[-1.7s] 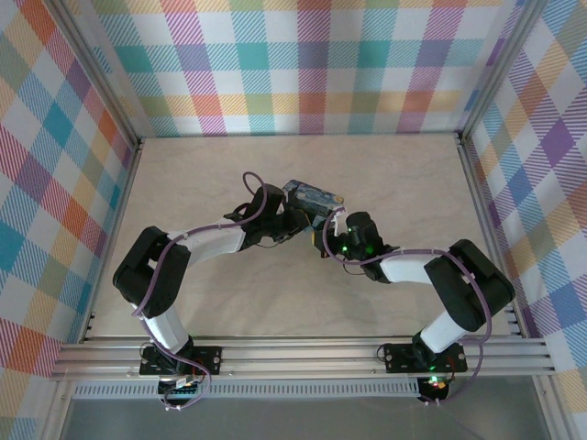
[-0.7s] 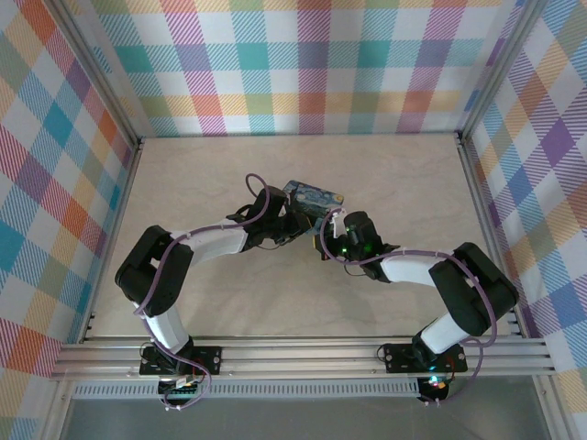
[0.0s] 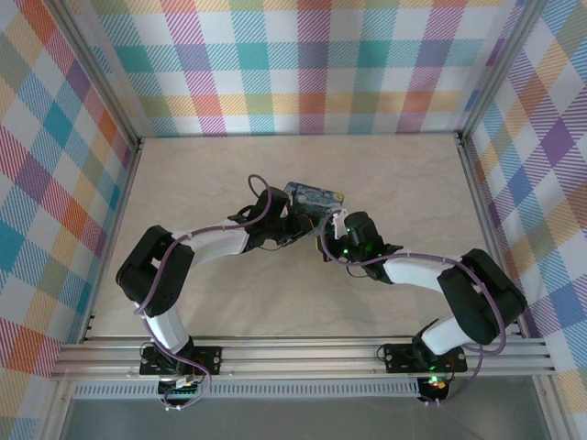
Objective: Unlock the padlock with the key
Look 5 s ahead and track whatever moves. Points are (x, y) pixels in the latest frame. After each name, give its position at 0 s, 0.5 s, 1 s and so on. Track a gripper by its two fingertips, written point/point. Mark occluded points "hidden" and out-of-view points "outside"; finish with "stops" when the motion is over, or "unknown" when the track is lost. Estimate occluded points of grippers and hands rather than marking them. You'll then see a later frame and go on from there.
small blue padlock: (319, 225) (319, 224) (318, 224) (318, 223) (319, 221) (319, 219) (319, 218) (320, 223) (316, 229) (311, 233) (305, 236)
small metal key: (316, 233) (316, 232) (316, 232) (316, 231) (317, 229) (318, 228) (319, 226) (321, 231) (318, 237) (314, 241) (309, 245)
robot's left gripper: (308, 232)/(312, 229) (308, 232)/(311, 230) (308, 232)/(311, 229) (307, 230)/(311, 227) (308, 227)/(311, 225) (310, 226)/(313, 223) (312, 224)/(315, 221) (316, 230)/(319, 228) (313, 238)/(321, 231) (302, 242)/(314, 229) (289, 248)/(296, 235)

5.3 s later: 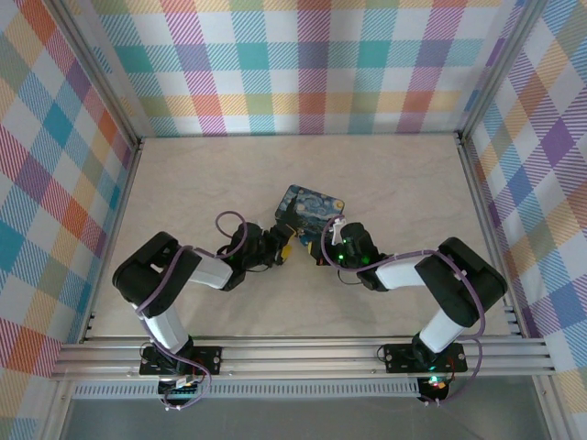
robot's left gripper: (291, 246)/(295, 233) (299, 248)/(302, 237) (303, 246)/(305, 237) (306, 242)/(307, 236) stops
robot's right gripper: (310, 245)/(310, 245) (309, 246)/(310, 246) (310, 247)/(310, 247) (307, 245)/(308, 246) (308, 245)/(310, 246) (315, 238)/(328, 239) (317, 228)/(339, 212) (320, 257)/(331, 229) (315, 263)/(319, 243) (312, 252)/(315, 242) (312, 244)/(312, 243)

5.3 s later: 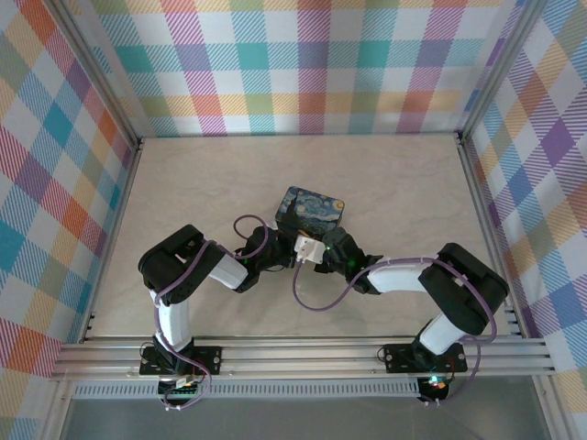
robot's left gripper: (309, 240)/(309, 238) (309, 239)/(310, 238) (309, 239)/(310, 238) (308, 241)/(309, 237) (302, 245)/(305, 235) (284, 233)/(288, 222) (263, 229)/(271, 218) (259, 229)/(267, 219) (258, 230)/(267, 219) (256, 225)/(267, 212) (265, 216)/(281, 204)
robot's right gripper: (312, 243)/(313, 243) (313, 243)/(313, 243) (312, 244)/(312, 244) (311, 245)/(312, 244) (312, 245)/(312, 245) (313, 249)/(313, 249) (315, 251)/(315, 250) (316, 251)/(316, 251) (318, 249)/(319, 250) (319, 249)/(327, 252) (317, 239)/(329, 242)

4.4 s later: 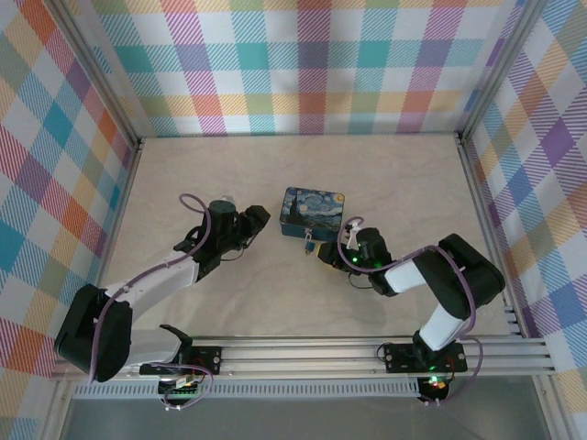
blue painted tin box: (312, 214) (312, 214) (312, 214) (310, 213) (297, 213) (290, 214) stops
robot's left gripper: (257, 227)/(266, 214) (263, 217)/(278, 204) (268, 220)/(285, 210) (271, 226)/(285, 218) (271, 239)/(285, 230) (267, 241)/(282, 233) (264, 233)/(281, 224) (282, 215)/(296, 207) stops
robot's right gripper: (318, 249)/(325, 252) (318, 241)/(330, 244) (314, 233)/(328, 236) (315, 232)/(329, 234) (315, 226)/(330, 228) (316, 223)/(329, 224) (312, 228)/(324, 229) (307, 228)/(318, 229) (304, 228)/(313, 228) (302, 230)/(310, 228) (302, 232)/(308, 230)

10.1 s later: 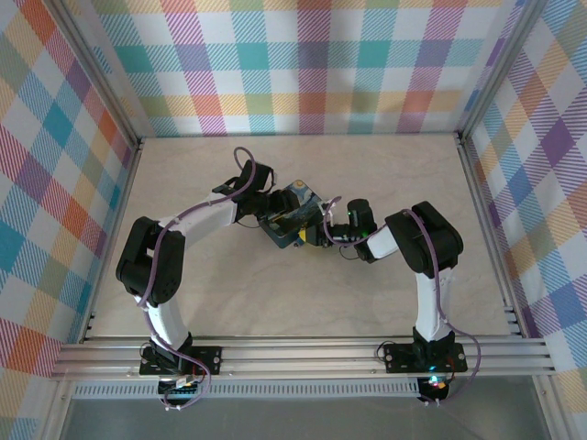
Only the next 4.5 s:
small blue padlock: (301, 239) (301, 238) (302, 239) (307, 236) (312, 231) (321, 231) (337, 249) (346, 268) (349, 280) (349, 281)
small metal key: (295, 246) (295, 245) (298, 246) (302, 242) (307, 237) (316, 237) (332, 256) (341, 275) (344, 288) (348, 291)
robot's left gripper: (283, 214)/(297, 207) (283, 213)/(297, 207) (283, 214)/(297, 207) (282, 215)/(296, 209) (282, 215)/(296, 209) (273, 207)/(292, 200) (239, 205)/(263, 197) (220, 203)/(247, 194) (218, 204)/(246, 197) (202, 207)/(233, 197)
robot's right gripper: (300, 234)/(303, 233) (302, 233)/(302, 233) (305, 232)/(305, 232) (311, 227)/(311, 227) (314, 224)/(314, 224) (325, 225)/(325, 225) (339, 240)/(339, 240) (353, 276)/(353, 276) (349, 275)/(351, 276) (352, 258)/(362, 262)

